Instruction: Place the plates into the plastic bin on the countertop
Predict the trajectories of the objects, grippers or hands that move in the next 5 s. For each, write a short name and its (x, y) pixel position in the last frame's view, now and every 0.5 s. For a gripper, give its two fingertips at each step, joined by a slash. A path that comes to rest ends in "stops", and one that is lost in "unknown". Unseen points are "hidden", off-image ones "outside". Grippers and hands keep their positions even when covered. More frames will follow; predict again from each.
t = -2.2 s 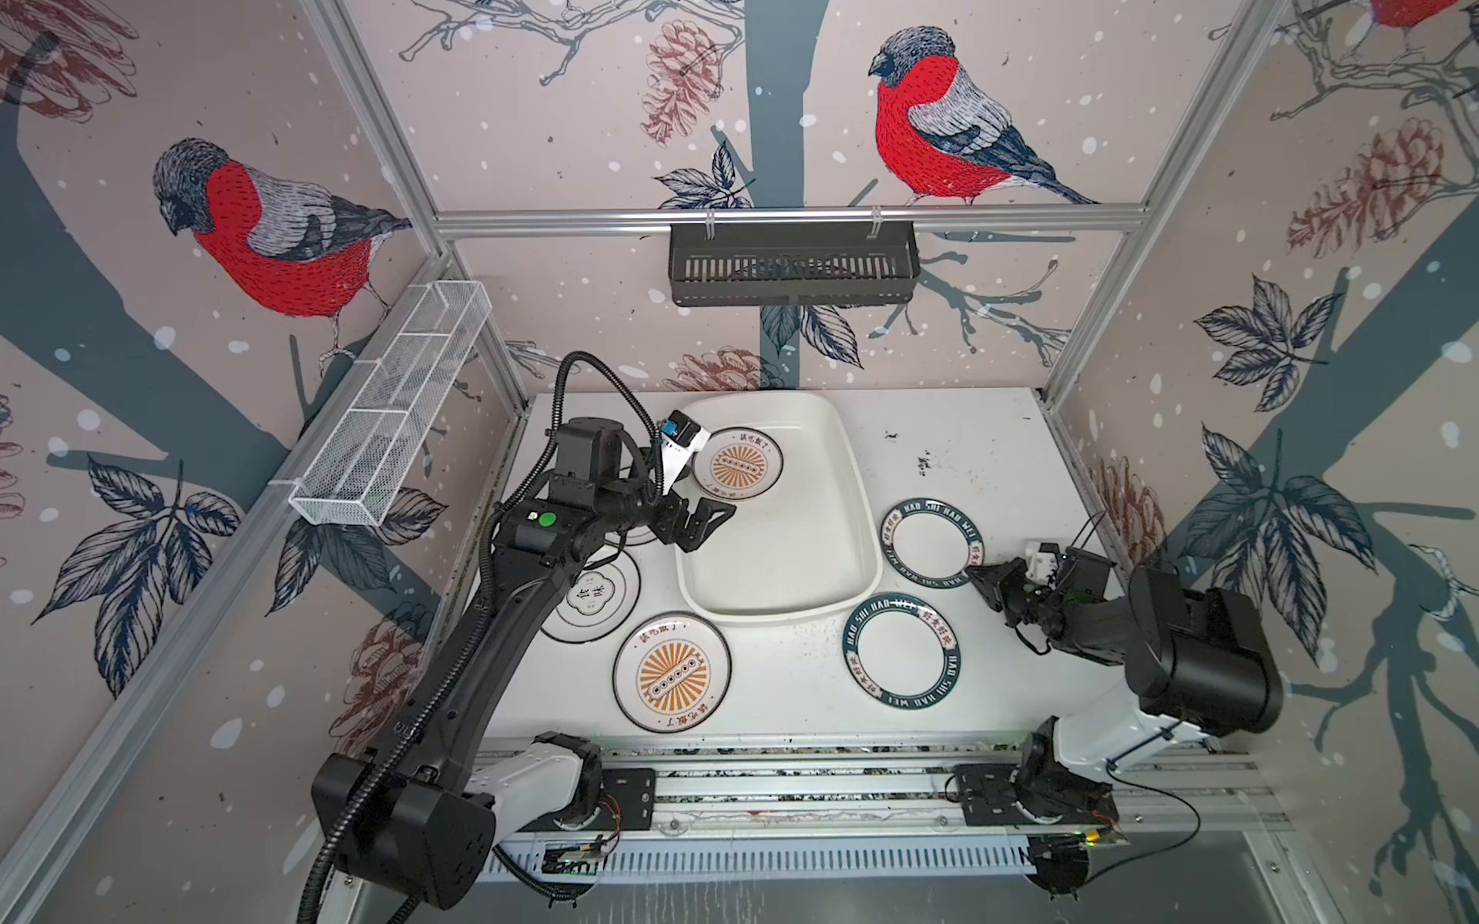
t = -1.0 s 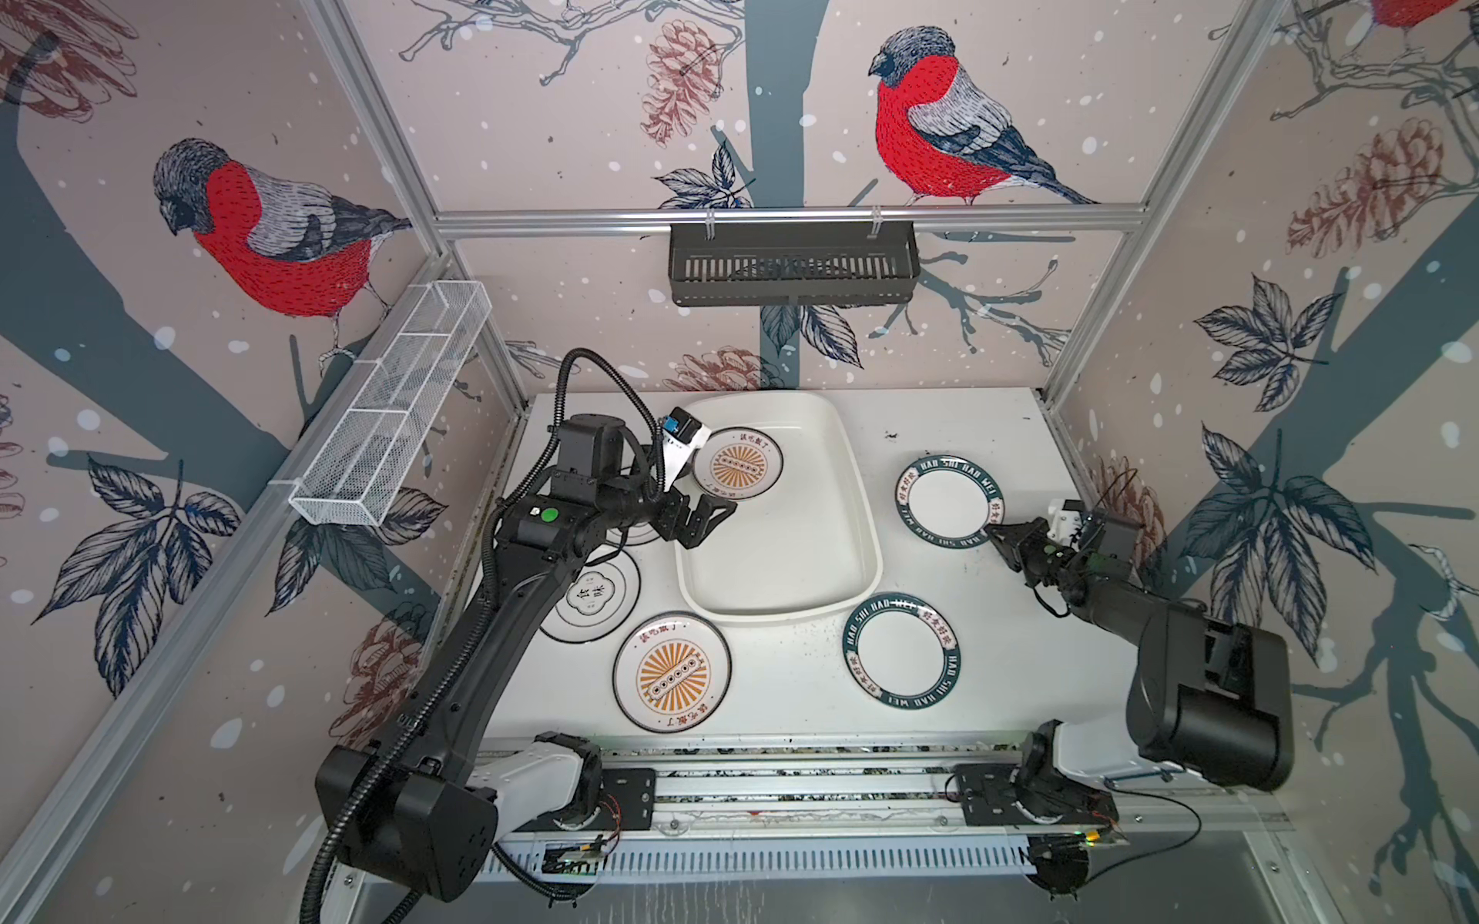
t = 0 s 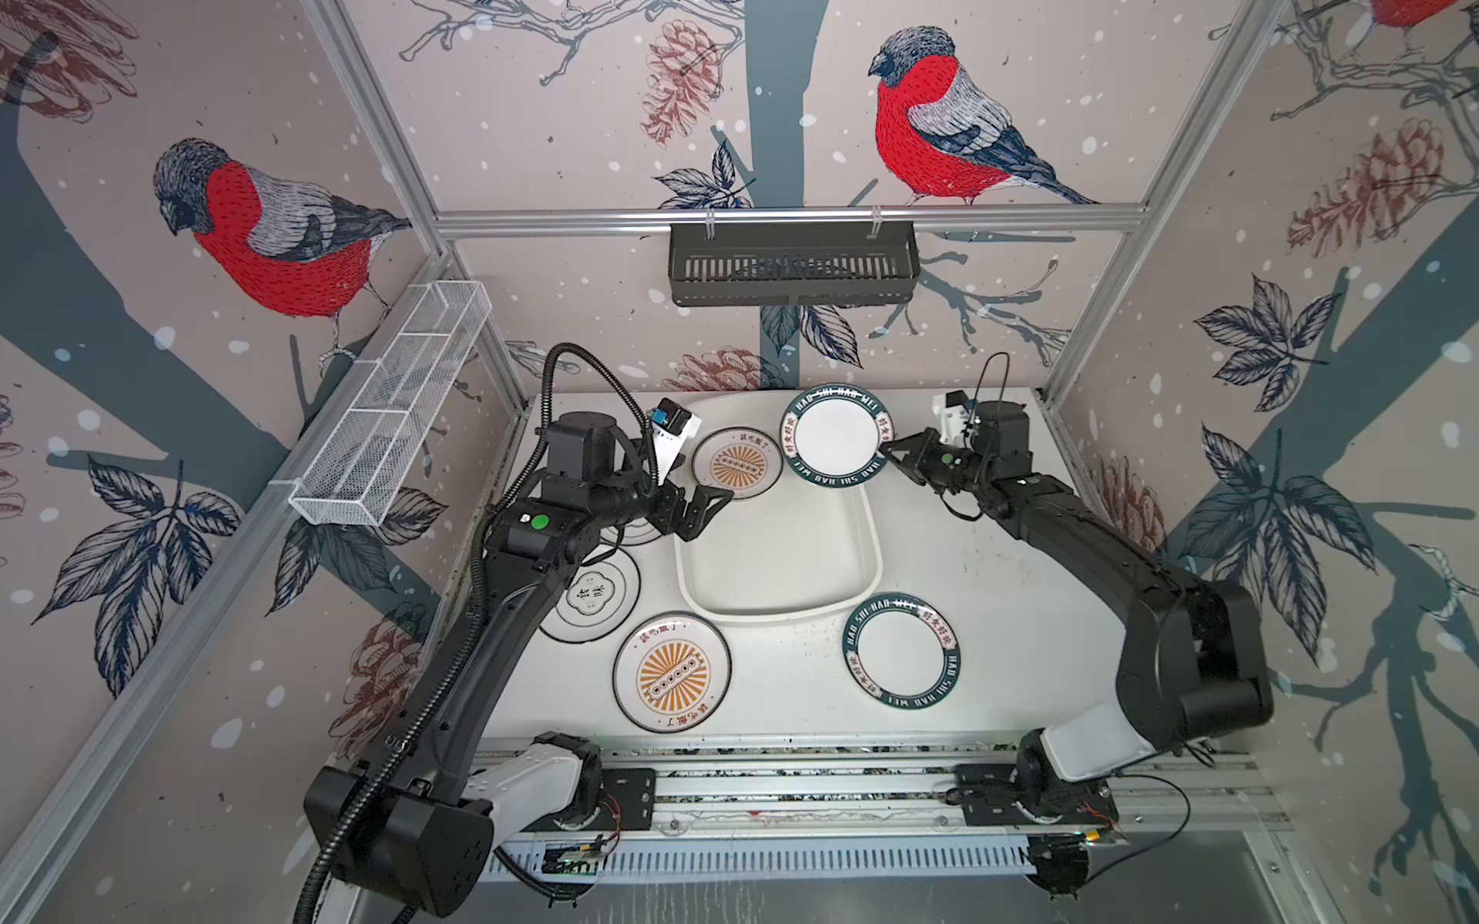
green-rimmed plate: (837, 437) (767, 453) (746, 455) stops
robot's right gripper: (883, 445)/(884, 446) (811, 456)/(812, 457) (789, 457)/(790, 458) (783, 454)/(784, 455) (780, 453)/(782, 455) (778, 452)/(783, 458) (781, 452)/(789, 459) (783, 440)/(793, 447) (795, 422)/(811, 428) (842, 426)/(872, 429) (880, 427)/(916, 434)

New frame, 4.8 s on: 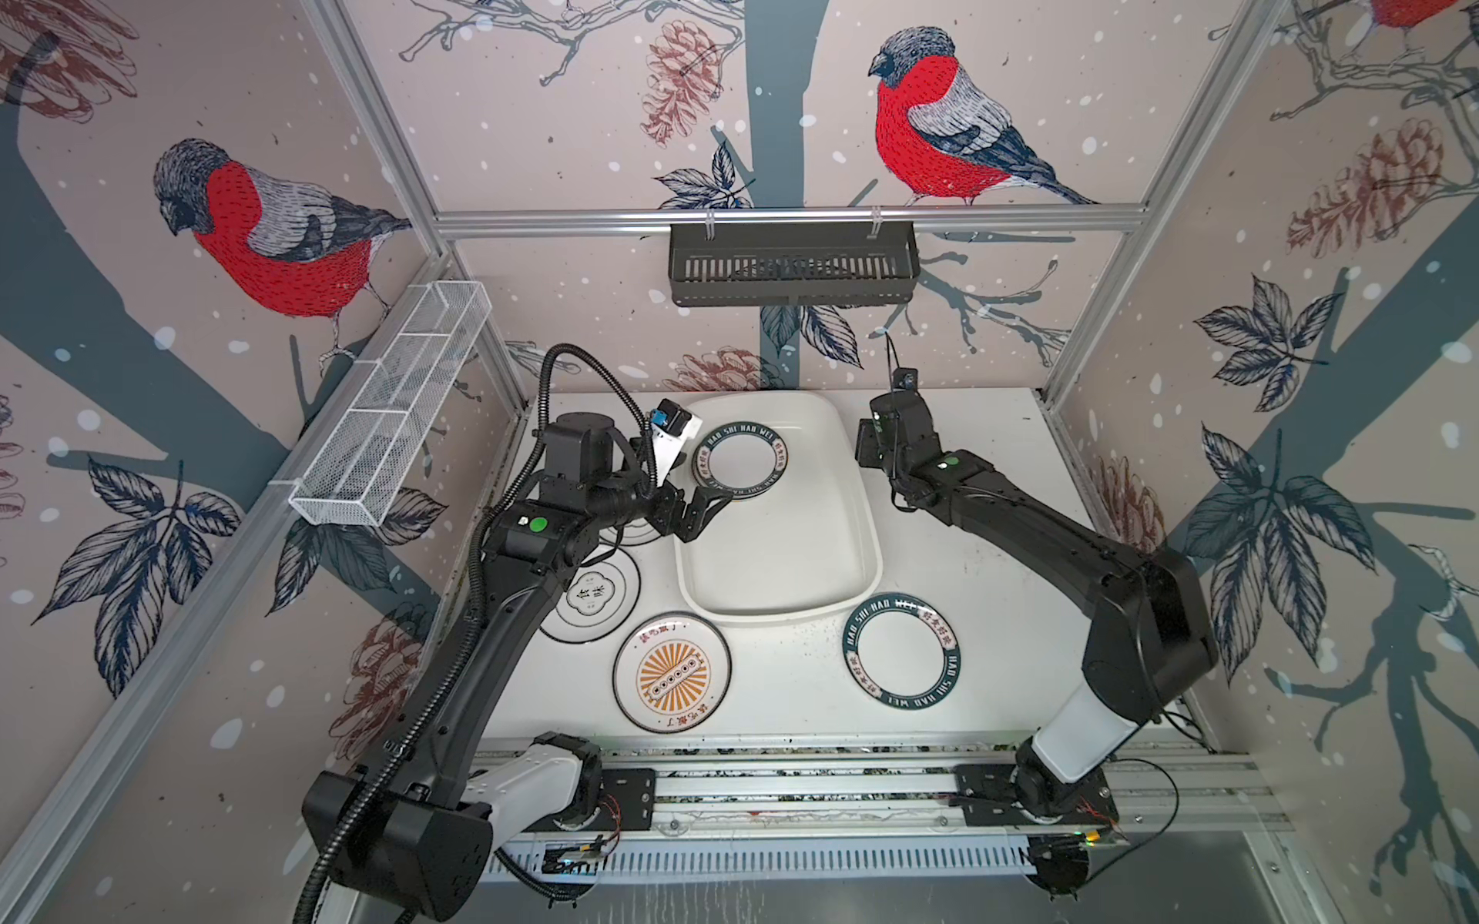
green-rimmed plate: (901, 649) (901, 649) (901, 649) (901, 649) (901, 649) (901, 649) (901, 649) (901, 649) (914, 633) (926, 618) (943, 592)
robot's right gripper: (866, 424)/(901, 429) (902, 439)/(947, 451) (938, 458)/(993, 481) (916, 500)/(965, 524) (874, 582)/(918, 603) (840, 651)/(885, 667) (814, 685)/(852, 691) (802, 692)/(837, 699) (814, 681)/(850, 689) (840, 656)/(877, 669) (867, 625)/(903, 641)

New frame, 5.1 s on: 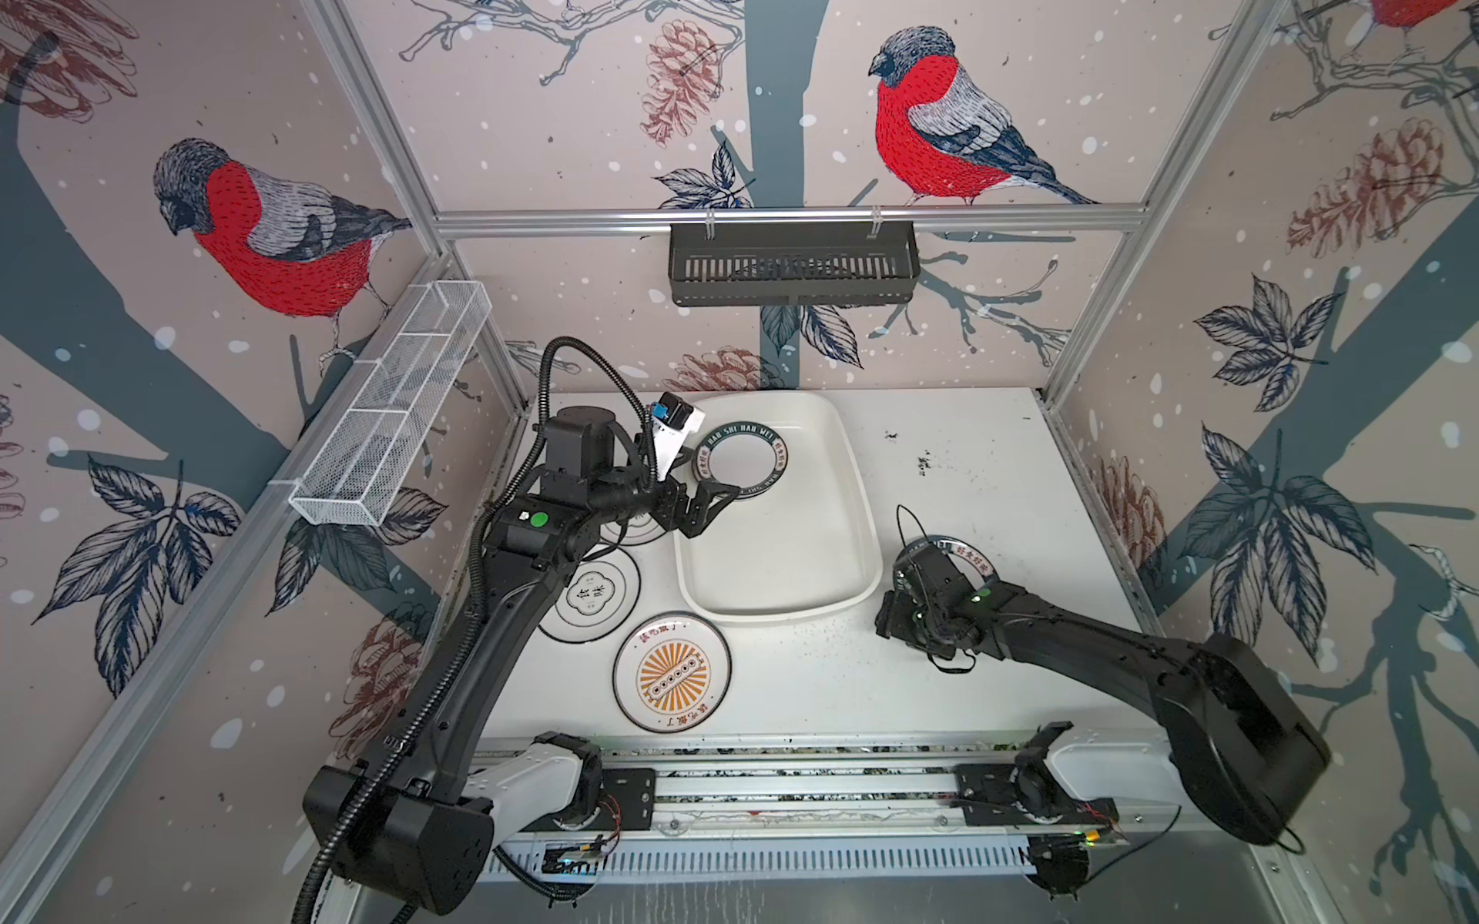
green-rimmed plate: (947, 584) (957, 557) (959, 552) (961, 550) (961, 550) (961, 550) (961, 550) (961, 550) (961, 549) (962, 542) (971, 522)
robot's right gripper: (871, 615)/(907, 632) (878, 577)/(913, 594) (874, 566)/(909, 583) (924, 561)/(955, 586) (998, 569)/(1015, 602) (996, 571)/(1007, 600) (997, 567)/(1004, 587) (1001, 568)/(1005, 581) (1001, 571)/(1003, 576) (1000, 572)/(1001, 573) (1020, 550)/(1020, 551)

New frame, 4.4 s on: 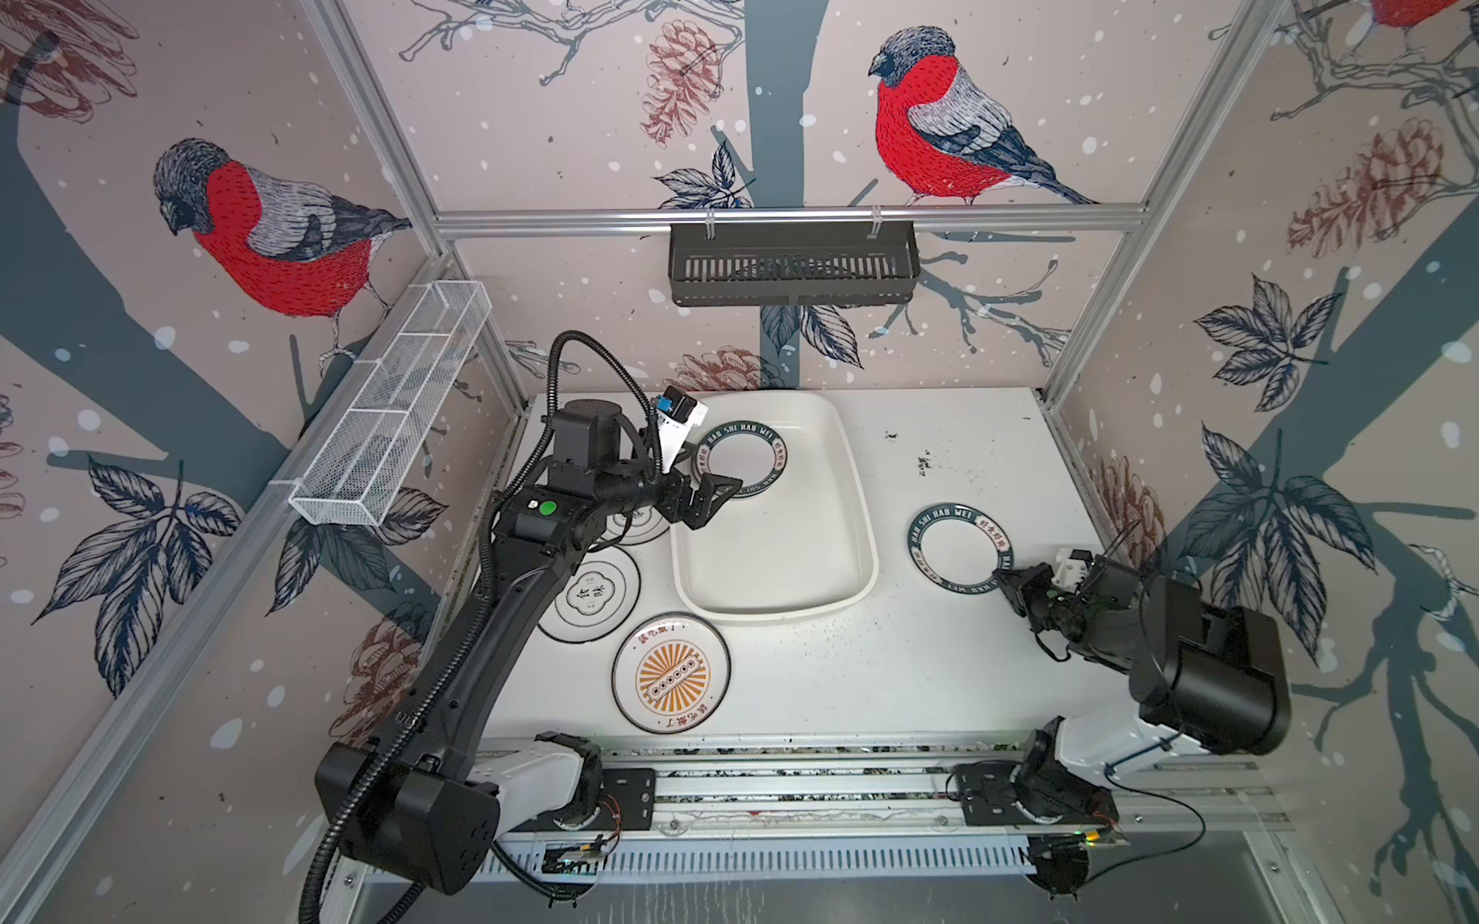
green-rimmed plate: (959, 547) (969, 527) (978, 507) (953, 473) (873, 443) (796, 442) (763, 447) (749, 452) stops
robot's right gripper: (999, 572)/(1000, 574) (1013, 560)/(1014, 562) (1024, 534)/(1025, 536) (1001, 494)/(1002, 495) (918, 447)/(919, 448) (832, 441)/(833, 442) (797, 450)/(799, 451) (786, 448)/(788, 449) stops

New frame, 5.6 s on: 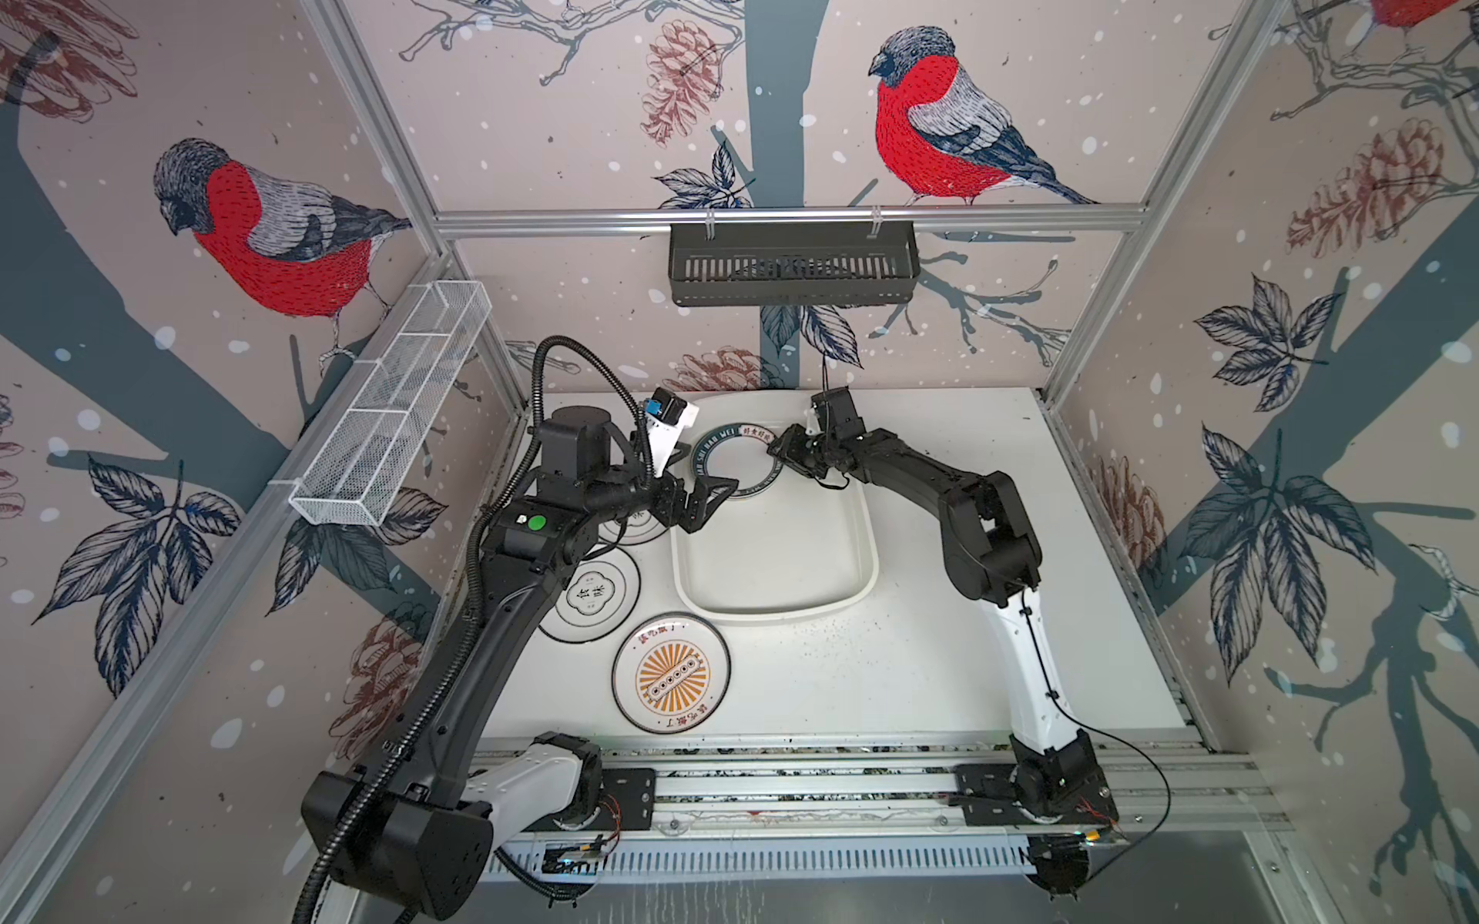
white plastic bin: (770, 506) (770, 506) (770, 506) (770, 506) (770, 506) (770, 506) (770, 506) (770, 506) (786, 500) (790, 499) (804, 493)
robot's left gripper: (691, 448)/(735, 482) (690, 449)/(735, 483) (673, 453)/(723, 477) (650, 458)/(703, 465) (636, 489)/(685, 481) (639, 514)/(684, 503) (664, 526)/(702, 516) (671, 515)/(707, 508) (695, 506)/(730, 504) (695, 493)/(731, 491) (711, 483)/(746, 482)
robot's right gripper: (771, 444)/(783, 453) (774, 438)/(787, 447) (798, 426)/(812, 435) (822, 448)/(835, 455) (829, 470)/(841, 475) (830, 474)/(840, 479) (838, 471)/(847, 476) (843, 476)/(851, 482) (849, 470)/(858, 475) (858, 471)/(866, 477) (863, 471)/(871, 477)

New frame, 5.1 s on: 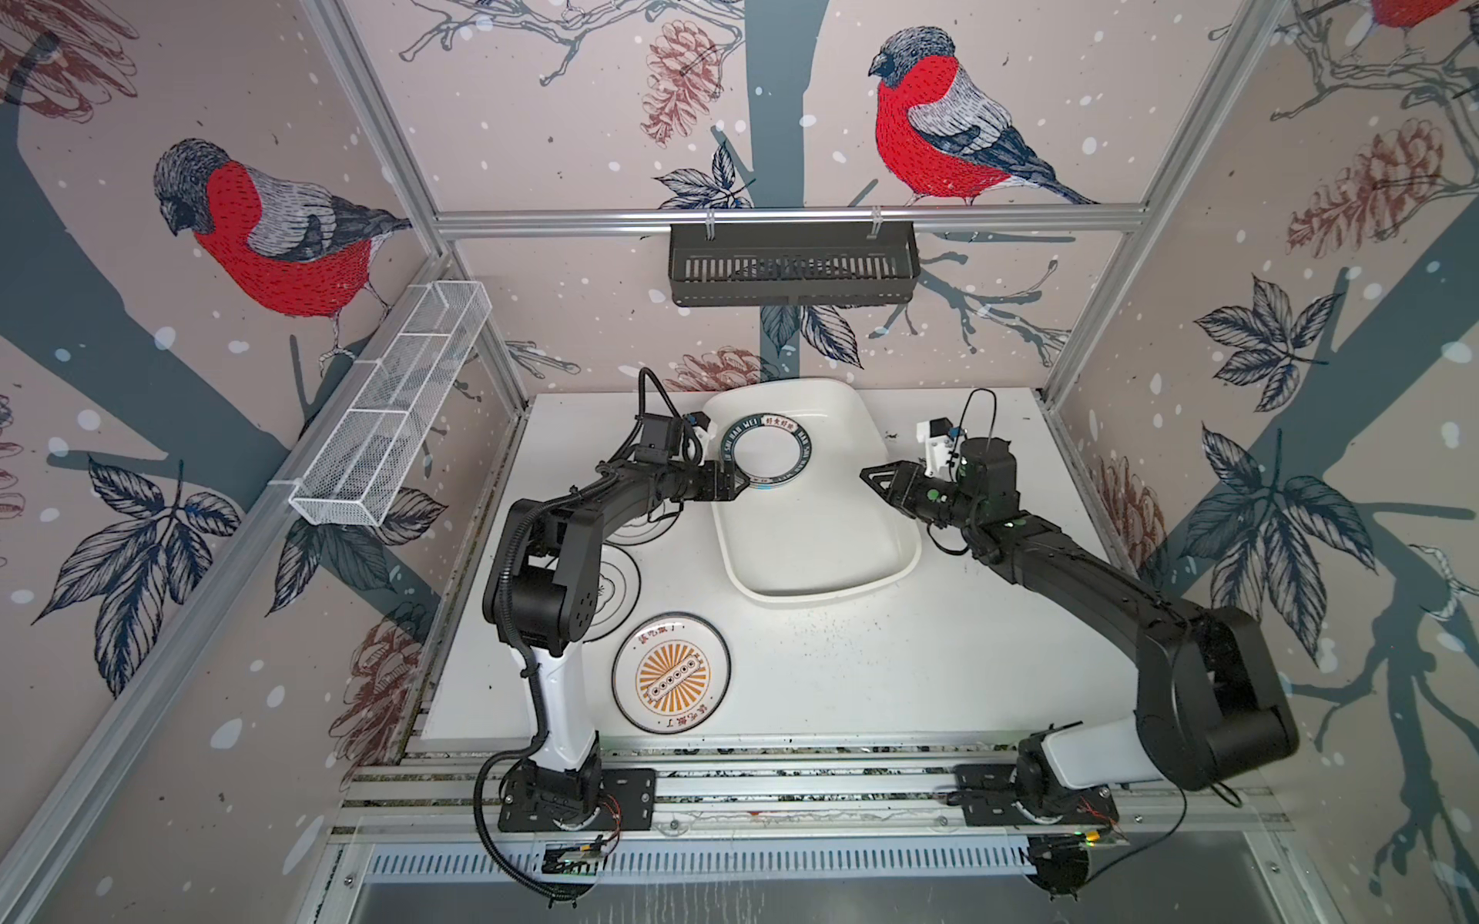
white plate with thin black rim: (636, 504) (636, 504) (636, 504) (636, 504) (636, 504) (636, 504) (637, 504) (642, 502) (650, 501) (658, 500) (666, 499)
robot's left gripper: (714, 482)/(749, 481) (731, 476)/(766, 478) (682, 477)/(724, 480) (615, 496)/(660, 492) (579, 504)/(622, 495) (574, 515)/(612, 502) (587, 516)/(620, 504) (595, 514)/(621, 503) (609, 508)/(628, 498) (623, 503)/(636, 496) (624, 503)/(636, 496)

